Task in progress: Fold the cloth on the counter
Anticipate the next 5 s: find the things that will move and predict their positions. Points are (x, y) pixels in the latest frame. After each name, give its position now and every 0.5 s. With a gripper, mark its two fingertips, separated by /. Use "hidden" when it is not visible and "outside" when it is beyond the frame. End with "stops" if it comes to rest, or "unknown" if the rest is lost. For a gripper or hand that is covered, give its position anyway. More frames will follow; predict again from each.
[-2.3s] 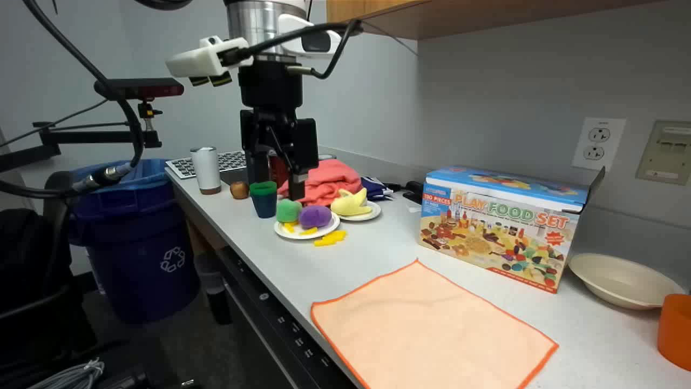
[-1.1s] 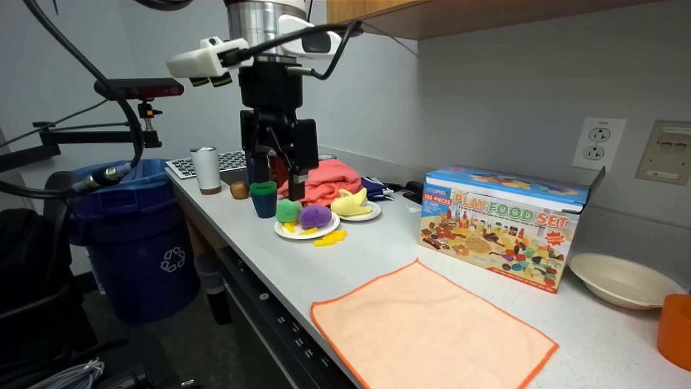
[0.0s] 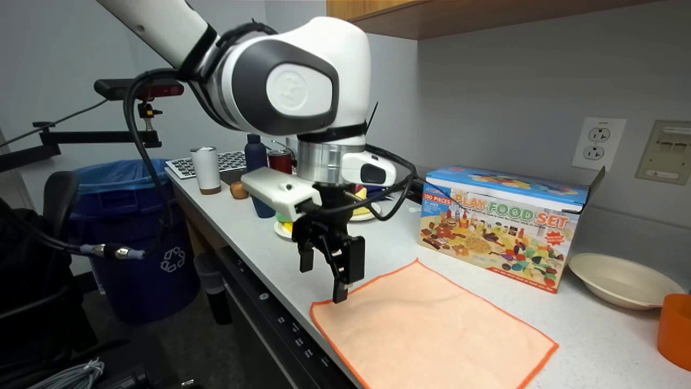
peach cloth with orange trim: (430, 332) (430, 332) (430, 332) (427, 332) (424, 333) (413, 332) (394, 330) (417, 337) (428, 336) (437, 335) (444, 337)
gripper: (339, 298)/(308, 271) (342, 329)/(314, 300) (344, 326)/(318, 300) (339, 318)/(317, 296) (326, 315)/(320, 307) (307, 305)/(307, 304) (310, 293)/(310, 293) (383, 306)/(382, 306) (424, 287)/(423, 287) (480, 289)/(479, 289) (499, 300)/(498, 300)

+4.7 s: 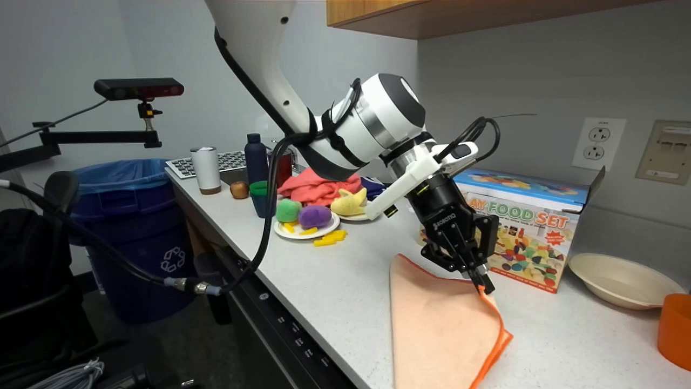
gripper: (490, 292)/(489, 292) (510, 296)/(494, 300) (478, 255)/(443, 263) (455, 260)/(409, 262) (430, 302)/(384, 288) (416, 305)/(373, 287) (424, 329)/(379, 304) outside/(364, 354) outside outside outside

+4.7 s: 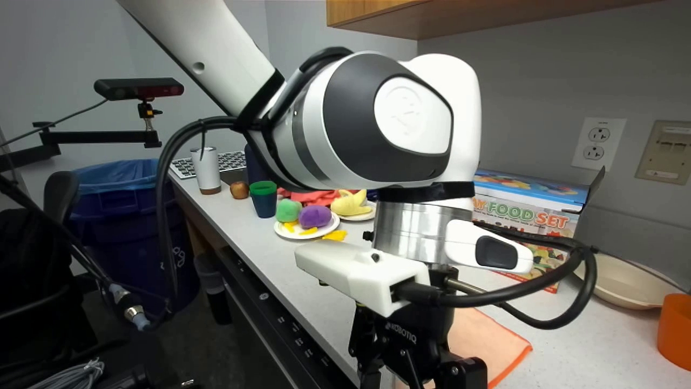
gripper: outside outside outside outside outside outside outside outside/(479, 388) (458, 317)/(455, 317) (446, 283)/(445, 283) (453, 294)/(451, 294)

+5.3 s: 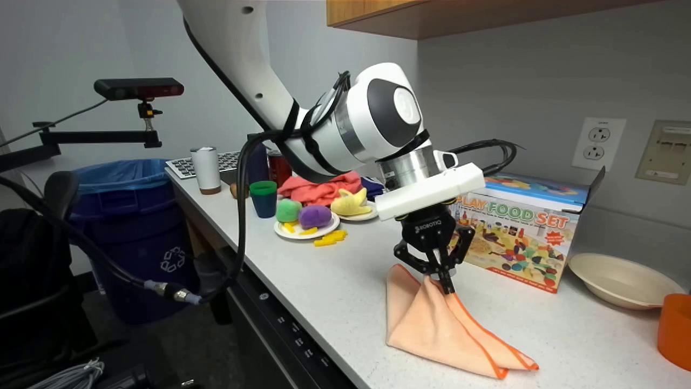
peach cloth with orange trim: (446, 330) (441, 319) (436, 310) (434, 308) (433, 307) (433, 307) (433, 307) (433, 307) (432, 307) (426, 303) (394, 286)
gripper: (450, 291)/(449, 291) (432, 275)/(431, 276) (422, 272)/(417, 273) (433, 259)/(404, 270) (441, 236)/(399, 251) (434, 236)/(390, 244) (424, 235)/(381, 240) (424, 257)/(380, 260) (415, 272)/(371, 274) (398, 270)/(368, 270) (366, 262)/(361, 262)

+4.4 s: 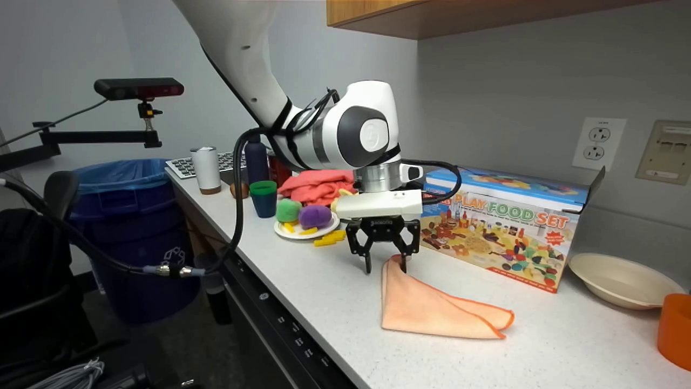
peach cloth with orange trim: (432, 307) (400, 290) (369, 272) (363, 275) (386, 289) (402, 309) stops
gripper: (403, 271)/(370, 271) (372, 265)/(362, 264) (344, 252)/(342, 252) (346, 243)/(344, 243) (390, 237)/(387, 236) (408, 256)/(405, 255) (401, 263)/(398, 263) (415, 254)/(385, 254) (424, 243)/(377, 243) (454, 293)/(398, 289) (481, 341)/(418, 333)

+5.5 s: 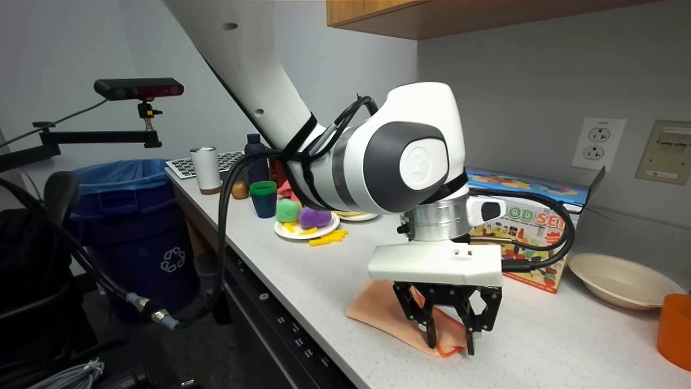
peach cloth with orange trim: (404, 312) (410, 313) (411, 311) (394, 293) (377, 275) (375, 265) (382, 259) (385, 264) (390, 280) (390, 281) (385, 275)
gripper: (471, 350)/(434, 344) (457, 346)/(456, 346) (460, 341)/(459, 341) (447, 286)/(446, 286) (399, 249)/(399, 249) (382, 237)/(382, 237) (393, 224)/(392, 224) (395, 225)/(394, 226) (400, 252)/(400, 252) (395, 256)/(394, 256) (386, 254)/(386, 254)

